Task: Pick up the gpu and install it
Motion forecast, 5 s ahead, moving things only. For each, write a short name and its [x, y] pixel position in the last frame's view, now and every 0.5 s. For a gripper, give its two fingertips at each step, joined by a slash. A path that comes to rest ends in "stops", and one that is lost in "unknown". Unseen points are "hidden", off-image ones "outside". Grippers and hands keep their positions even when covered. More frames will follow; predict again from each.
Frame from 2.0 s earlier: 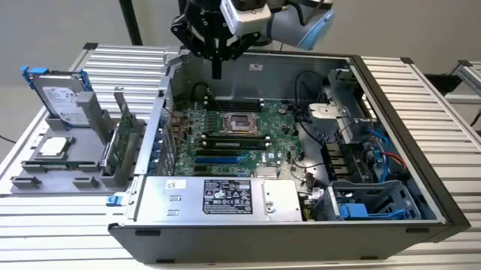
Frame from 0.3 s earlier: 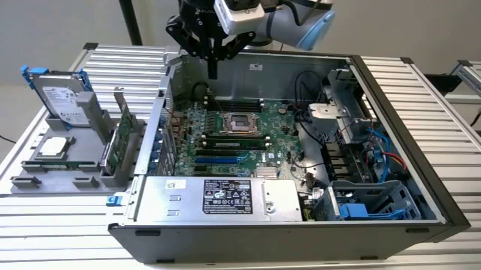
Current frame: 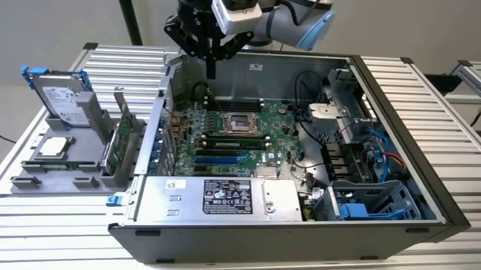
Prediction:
gripper: [212, 77]/[212, 77] [209, 77]/[209, 77] [205, 77]/[205, 77] [201, 77]/[201, 77] [197, 77]/[197, 77] [194, 77]/[194, 77] [190, 76]/[190, 76] [187, 76]/[187, 76] [183, 76]/[183, 76] [178, 76]/[178, 76] [173, 76]/[173, 76]

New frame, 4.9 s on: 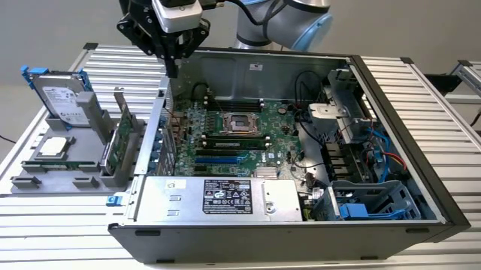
gripper: [174, 76]/[174, 76] [169, 76]/[169, 76] [164, 76]/[164, 76] [159, 76]/[159, 76] [155, 76]/[155, 76] [151, 76]/[151, 76] [146, 75]/[146, 75] [142, 75]/[142, 75] [138, 75]/[138, 75] [133, 75]/[133, 75] [129, 75]/[129, 75]

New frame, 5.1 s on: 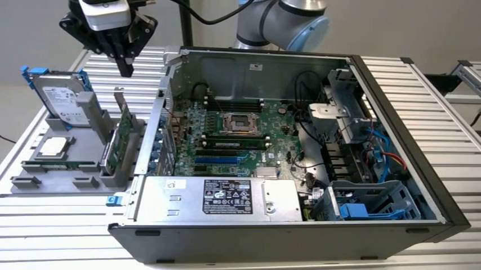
gripper: [128, 75]/[128, 75] [124, 75]/[124, 75] [121, 75]/[121, 75] [117, 75]/[117, 75] [113, 75]/[113, 75] [110, 75]/[110, 75] [106, 75]/[106, 75] [104, 75]/[104, 75] stops

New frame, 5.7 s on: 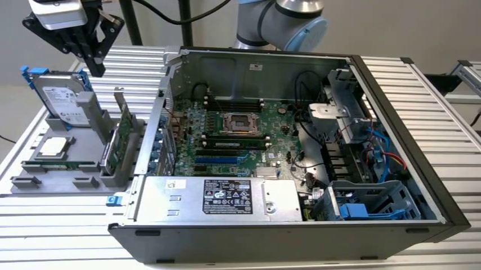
gripper: [99, 75]/[99, 75] [97, 75]/[97, 75] [94, 75]/[94, 75] [91, 75]/[91, 75] [91, 75]/[91, 75] [91, 75]/[91, 75] [95, 74]/[86, 74] [115, 70]/[60, 67] stops

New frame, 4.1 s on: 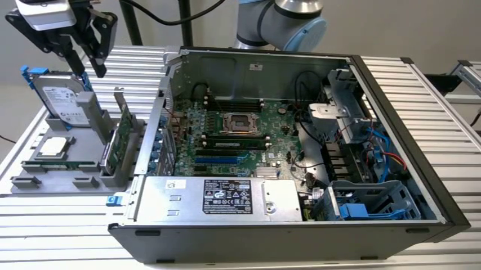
gripper: [115, 71]/[60, 67] [115, 72]/[61, 68] [116, 73]/[61, 70] [116, 74]/[62, 71] [116, 74]/[62, 71] [117, 75]/[62, 72] [117, 76]/[63, 73] [117, 77]/[64, 74] stops

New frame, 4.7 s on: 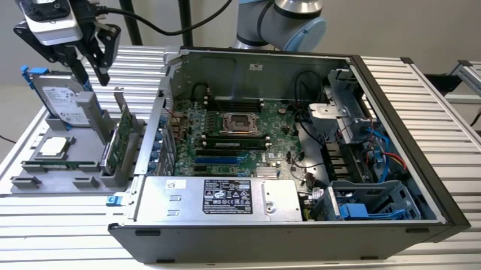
gripper: [118, 79]/[65, 76] [118, 80]/[65, 77] [119, 81]/[66, 78] [119, 82]/[67, 79] [120, 84]/[67, 81] [120, 85]/[68, 82] [120, 86]/[68, 83] [120, 88]/[68, 85] stops

